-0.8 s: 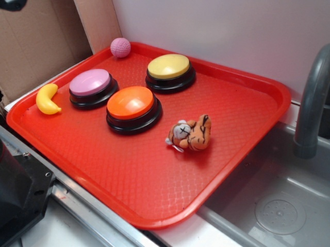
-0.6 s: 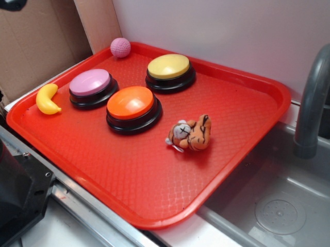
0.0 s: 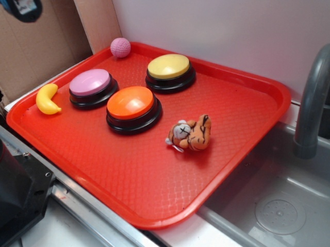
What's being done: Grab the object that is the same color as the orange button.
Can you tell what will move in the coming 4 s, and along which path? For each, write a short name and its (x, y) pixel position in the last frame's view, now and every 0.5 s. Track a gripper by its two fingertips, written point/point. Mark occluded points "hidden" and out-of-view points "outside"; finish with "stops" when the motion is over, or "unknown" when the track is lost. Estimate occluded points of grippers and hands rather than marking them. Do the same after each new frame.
orange plush tiger: (190, 134) (190, 134) (190, 134) (190, 134) (190, 134) (190, 136) (190, 136) (171, 100) (159, 78)
robot's right gripper: (17, 5)/(36, 17) (78, 10)/(85, 31) (146, 44)/(144, 71) (181, 79)/(179, 110) (193, 107)/(190, 137) (195, 123)/(192, 152) (196, 133)/(192, 156) (181, 113)/(181, 132) (131, 63)/(141, 79)

